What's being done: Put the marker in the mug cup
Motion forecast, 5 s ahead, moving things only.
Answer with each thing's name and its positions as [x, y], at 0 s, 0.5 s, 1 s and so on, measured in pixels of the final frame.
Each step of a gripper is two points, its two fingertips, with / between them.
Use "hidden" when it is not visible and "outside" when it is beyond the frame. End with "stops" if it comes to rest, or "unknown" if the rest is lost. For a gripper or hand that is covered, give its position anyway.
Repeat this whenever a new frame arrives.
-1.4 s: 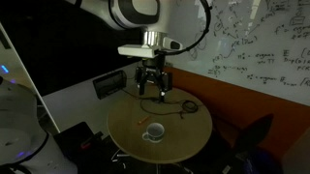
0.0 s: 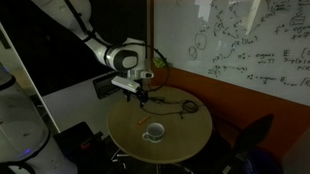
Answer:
gripper: [142, 107]/[130, 102] [140, 114]/[129, 110] [140, 115]/[129, 110] [139, 114]/[129, 110] [143, 120]/[134, 116] [146, 121]/[138, 118] [145, 122]/[141, 120] [145, 121]/[144, 120] [145, 119]/[144, 118] [144, 119]/[142, 118] [146, 124]/[145, 123]

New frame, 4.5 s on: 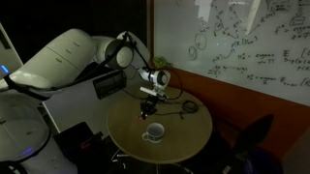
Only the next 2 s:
orange marker: [142, 117] [147, 123] [151, 127] [153, 130] [153, 133]
gripper: [144, 120]/[142, 119] [147, 125]/[145, 124] [150, 128]/[148, 127] [156, 127]/[152, 125] [166, 121]/[156, 117]

